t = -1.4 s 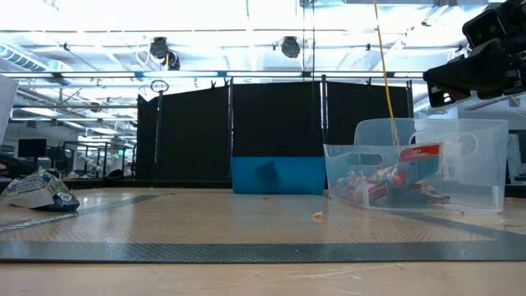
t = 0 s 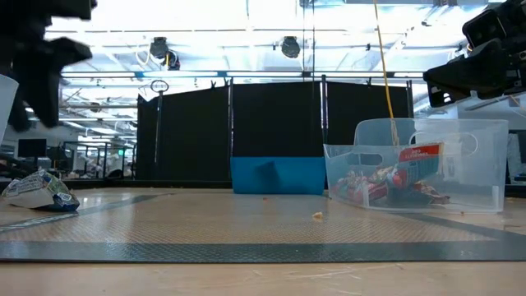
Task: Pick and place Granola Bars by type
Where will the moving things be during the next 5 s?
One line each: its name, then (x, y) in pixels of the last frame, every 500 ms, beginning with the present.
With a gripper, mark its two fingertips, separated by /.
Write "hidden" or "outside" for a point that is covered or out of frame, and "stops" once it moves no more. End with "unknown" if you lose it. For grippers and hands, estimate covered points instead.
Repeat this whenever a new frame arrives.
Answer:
white and blue granola bar packet: (42, 192) (43, 192) (44, 191) (45, 191) (47, 192) (51, 191) (73, 185) (105, 134) hidden hidden hidden
robot's left gripper: (54, 124)/(25, 127) (43, 158)/(11, 166) (31, 171)/outside (61, 173)/(35, 177) (50, 176)/(21, 178) (50, 191)/(18, 195) (55, 189)/(53, 189) (100, 155)/(99, 155) outside outside outside

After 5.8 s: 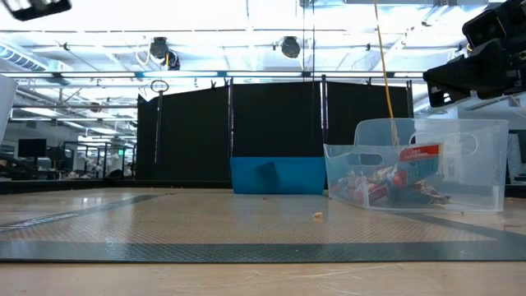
translucent white plastic bin: (3, 123) (3, 123) (3, 123) (8, 132) (13, 141) (12, 146) stops

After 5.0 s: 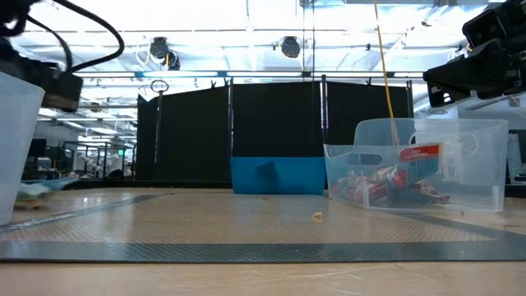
white and blue granola bar packet: (30, 193) (84, 189) (83, 189) (77, 191) (77, 191) (80, 191) (94, 189) (136, 163) (168, 104) hidden hidden
robot's left gripper: outside (89, 177)/(89, 177) (91, 186)/(91, 186) (115, 176)/(113, 177) (113, 155)/(102, 155) (96, 188)/(71, 193) (101, 191)/(85, 196) (144, 177)/(143, 177) outside outside outside

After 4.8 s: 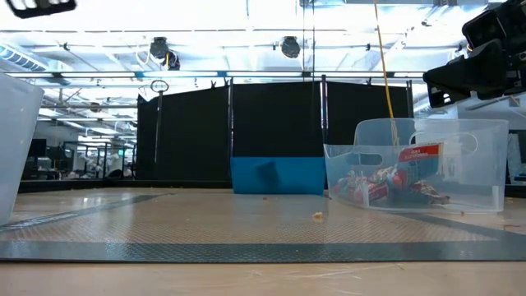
robot's left gripper: outside outside outside outside outside (142, 27)/(133, 17) (182, 67)/(178, 63) (154, 64)/(151, 60) (150, 85)/(146, 81) (146, 98)/(141, 95) (143, 108)/(139, 106)

